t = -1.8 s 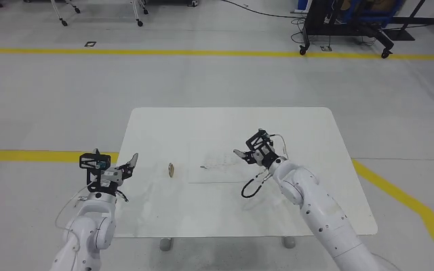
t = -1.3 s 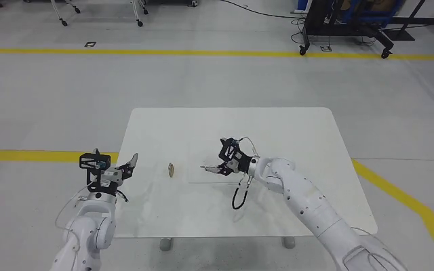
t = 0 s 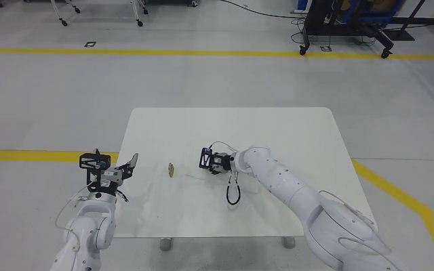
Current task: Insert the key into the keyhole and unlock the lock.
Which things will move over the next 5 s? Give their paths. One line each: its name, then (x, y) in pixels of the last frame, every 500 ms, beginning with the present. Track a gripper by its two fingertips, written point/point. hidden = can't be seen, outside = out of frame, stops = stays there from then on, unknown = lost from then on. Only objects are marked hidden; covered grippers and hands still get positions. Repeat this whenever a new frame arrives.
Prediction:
small silver key: hidden (202, 159) (208, 157) (216, 157) (222, 157) (227, 157) (223, 154) (219, 152) (211, 154) (214, 148) (212, 149)
transparent plastic sheet: (227, 163) (228, 160) (232, 159) (239, 161) (246, 166) (254, 171) stops
robot's left gripper: (98, 151)/(142, 156) (98, 151)/(142, 156) (110, 142)/(154, 153) (176, 126)/(206, 153) (195, 134)/(215, 163) (183, 123)/(209, 149) (166, 118)/(200, 140) (178, 146)/(196, 143) (191, 139)/(207, 148) (202, 147)/(208, 152) (207, 151)/(212, 155)
robot's right gripper: (202, 164)/(202, 164) (202, 159)/(202, 159) (206, 157)/(206, 156) (218, 160)/(218, 159) (223, 161)/(223, 161) (226, 158)/(226, 157) (221, 160)/(222, 160) (219, 148)/(219, 148) (213, 149)/(213, 149) (216, 142)/(216, 142) (214, 146)/(213, 146)

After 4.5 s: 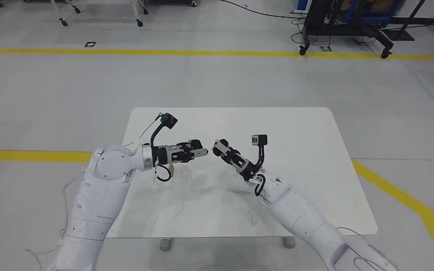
small silver key: (214, 148) (212, 149) (211, 149) (209, 147) (207, 144) (200, 138) (202, 152) (209, 177) (211, 181) (211, 181) (214, 172)
robot's left gripper: (202, 147)/(208, 152) (207, 151)/(212, 155) (209, 153)/(212, 155) (209, 152)/(209, 152) (208, 151)/(208, 151) (200, 141)/(200, 141) (201, 157)/(201, 157) (209, 180)/(209, 180) (209, 185)/(209, 185) (208, 185)/(209, 185) (201, 170)/(205, 169)
robot's right gripper: (216, 142)/(216, 142) (214, 146)/(213, 146) (211, 146)/(211, 146) (210, 147)/(210, 147) (210, 147)/(209, 147) (223, 146)/(212, 148) (217, 156)/(214, 157) (219, 169)/(215, 176) (213, 176)/(212, 179) (211, 181)/(211, 181) (216, 171)/(216, 171)

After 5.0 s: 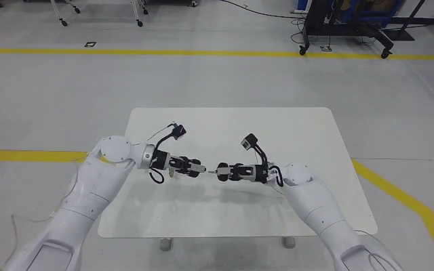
small silver key: (214, 172) (254, 147) (254, 147) (254, 147) (254, 147) (254, 147) (254, 147) (254, 147) (254, 147) (242, 138) (222, 123)
brass padlock: (171, 170) (171, 170) (171, 170) (171, 170) (171, 170) (171, 171) (174, 171) (184, 159) (188, 136) (193, 131) (202, 141)
robot's left gripper: (201, 170)/(205, 169) (174, 146)/(182, 145) (147, 163)/(177, 173) (160, 170)/(181, 176) (164, 166)/(178, 170) (170, 169)/(176, 171) (171, 168)/(174, 169) (175, 168)/(176, 168) (187, 125)/(187, 125) (194, 133)/(194, 133) (203, 144)/(203, 144)
robot's right gripper: (216, 171)/(216, 171) (256, 146)/(256, 146) (256, 146)/(256, 146) (256, 146)/(256, 146) (256, 146)/(256, 146) (256, 146)/(256, 146) (256, 146)/(256, 146) (256, 146)/(256, 146) (256, 146)/(256, 146) (245, 140)/(245, 140) (224, 114)/(224, 114)

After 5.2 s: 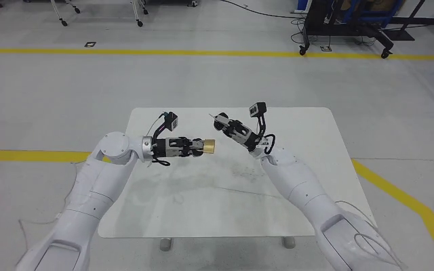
small silver key: (214, 117) (204, 124) (200, 129) (198, 137) (198, 149) (197, 145) (195, 140) (194, 138) (190, 140) (192, 140) (194, 140)
brass padlock: (206, 146) (201, 141) (192, 137) (189, 136) (184, 133) (182, 130) (183, 130) (185, 130) (183, 129) (185, 131) (186, 132)
robot's left gripper: (206, 145)/(206, 145) (202, 137)/(202, 137) (198, 132)/(198, 132) (194, 133)/(194, 133) (188, 126)/(188, 126) (182, 123)/(182, 123) (185, 125)/(185, 124) (186, 125)/(186, 125) (184, 125)/(184, 124) (186, 125)/(186, 125) (188, 127)/(188, 127)
robot's right gripper: (216, 116)/(216, 116) (206, 126)/(206, 126) (204, 128)/(204, 128) (199, 137)/(199, 137) (199, 149)/(199, 149) (202, 141)/(202, 141) (196, 141)/(196, 141) (195, 137)/(195, 137) (190, 140)/(190, 140) (193, 142)/(193, 142) (194, 141)/(194, 141)

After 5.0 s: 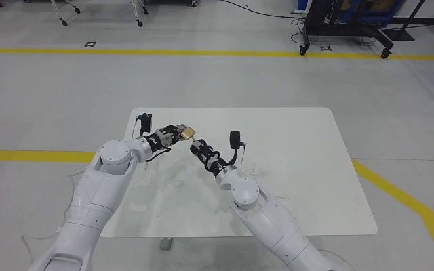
robot's right gripper: (194, 141)/(194, 141) (183, 149)/(184, 149) (190, 147)/(190, 147) (192, 145)/(192, 145) (192, 144)/(192, 144) (196, 141)/(196, 141) (196, 135)/(200, 146) (208, 124)/(207, 135) (193, 133)/(193, 133) (195, 131)/(195, 131) (194, 136)/(192, 144)

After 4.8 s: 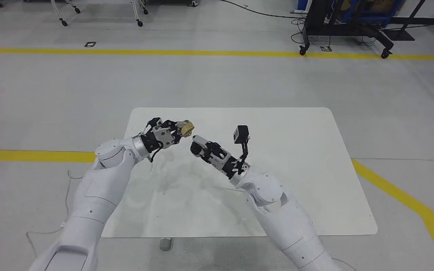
small silver key: (190, 133) (192, 136) (193, 137) (193, 137) (192, 135) (192, 136) (196, 135) (200, 134) (198, 137) (215, 162) (237, 173)
brass padlock: (186, 127) (188, 130) (189, 131) (189, 131) (189, 131) (190, 131) (192, 129) (194, 128) (191, 129) (212, 153) (231, 165)
robot's left gripper: (191, 122)/(191, 122) (195, 126)/(195, 126) (195, 127)/(195, 127) (196, 127)/(196, 126) (196, 127)/(196, 126) (195, 126)/(195, 126) (196, 126)/(196, 126) (195, 122)/(195, 122) (190, 121)/(190, 121) (217, 148)/(217, 148) (232, 161)/(232, 160)
robot's right gripper: (195, 135)/(194, 142) (194, 133)/(192, 140) (193, 137)/(192, 137) (191, 136)/(191, 136) (191, 133)/(188, 141) (191, 135)/(190, 137) (192, 136)/(192, 136) (200, 131)/(200, 131) (215, 121)/(201, 141) (298, 115)/(275, 134) (296, 115)/(274, 134)

